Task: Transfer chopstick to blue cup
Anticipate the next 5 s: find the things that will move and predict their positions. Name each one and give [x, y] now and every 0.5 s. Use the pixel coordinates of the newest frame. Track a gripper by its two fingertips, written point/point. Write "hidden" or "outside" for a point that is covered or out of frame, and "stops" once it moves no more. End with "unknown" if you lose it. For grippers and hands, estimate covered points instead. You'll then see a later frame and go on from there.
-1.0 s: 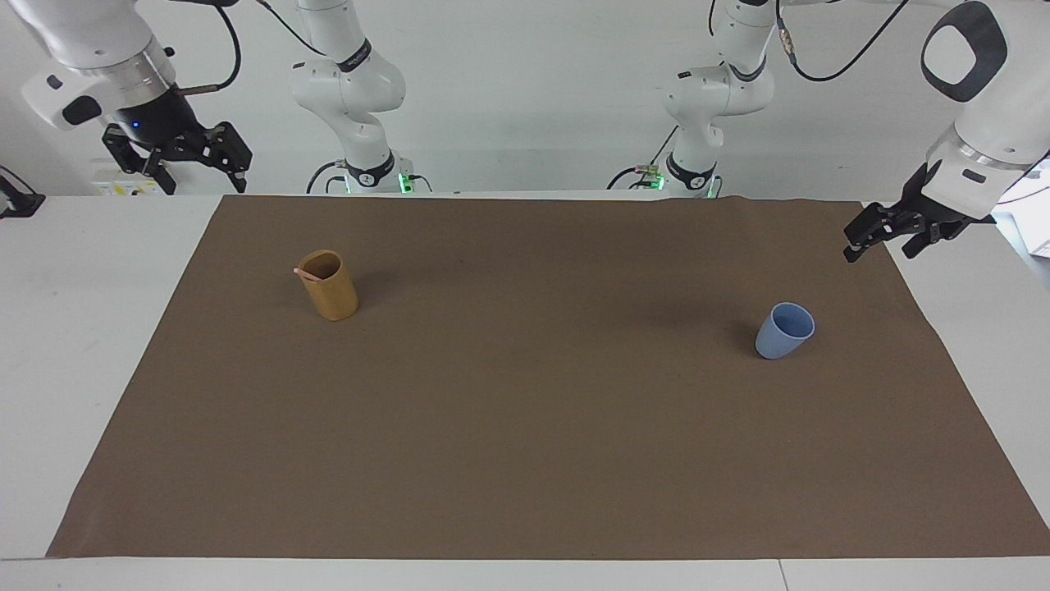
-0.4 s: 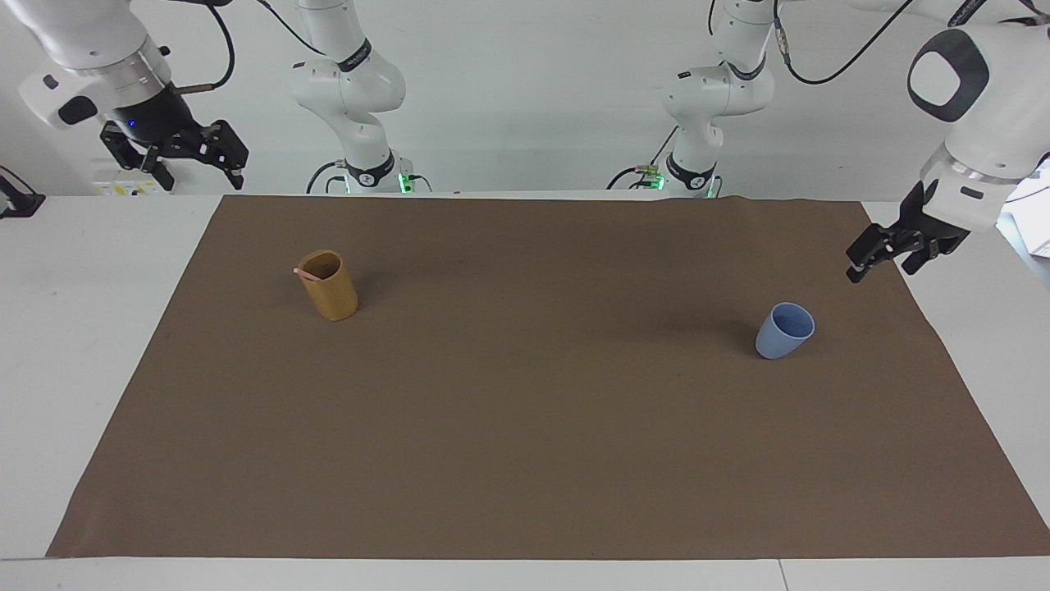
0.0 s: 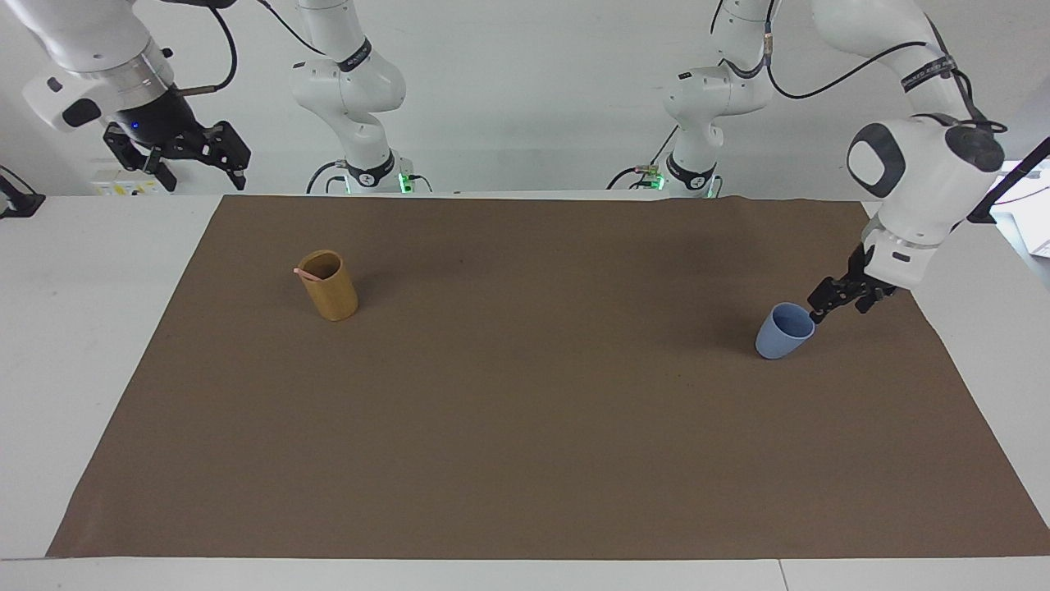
blue cup: [784, 330] [784, 330] [773, 332] [661, 327] [611, 313] stops
robot's left gripper: [810, 321]/[851, 311] [786, 319]/[822, 310] [792, 324]/[794, 323] [637, 308]/[639, 307] [610, 305]/[640, 297] [741, 279]/[785, 264] [840, 245]/[888, 236] stops
robot's right gripper: [175, 188]/[240, 187] [176, 187]/[240, 187] [176, 187]/[240, 187] [176, 187]/[240, 187] [176, 187]/[240, 187] [185, 181]/[248, 180] [220, 212]/[280, 202] [270, 267]/[322, 256] [284, 280]/[330, 267] [294, 284]/[324, 275] [300, 283]/[316, 278]

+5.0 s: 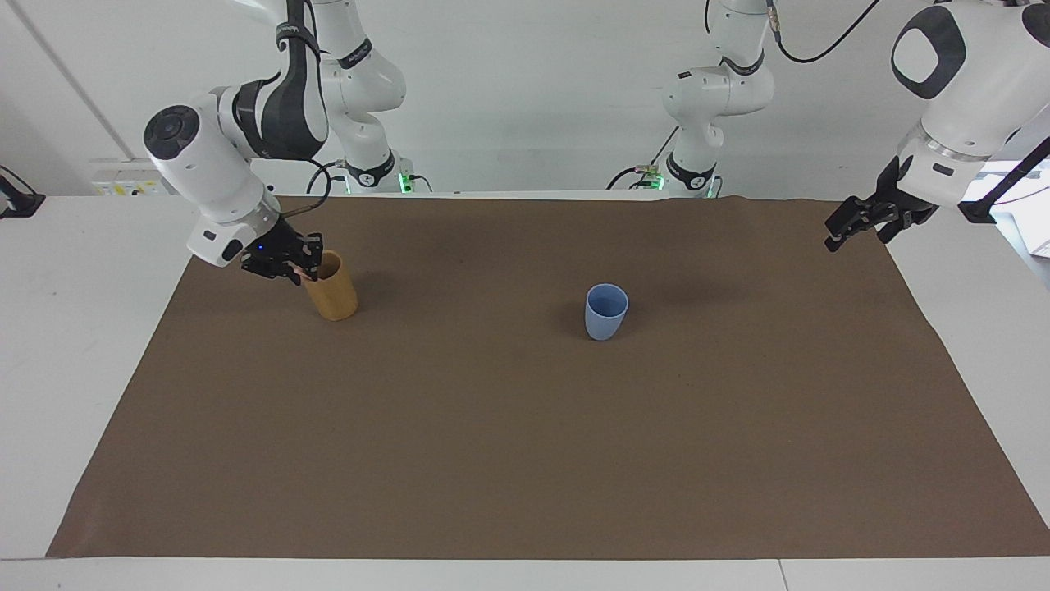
pink chopstick: [318, 286] [318, 286] [300, 247] [362, 200] [519, 210] [583, 257] [590, 279] [594, 303] stops
robot's right gripper: [299, 283]/[317, 278] [305, 280]/[310, 278] [280, 237]/[285, 236] [324, 175]/[331, 173] [507, 187]/[513, 185] [573, 258]/[579, 257] [577, 266]/[582, 265] [568, 270]/[584, 266] [485, 270]/[544, 263] [264, 229]/[330, 227] [195, 177]/[257, 175]

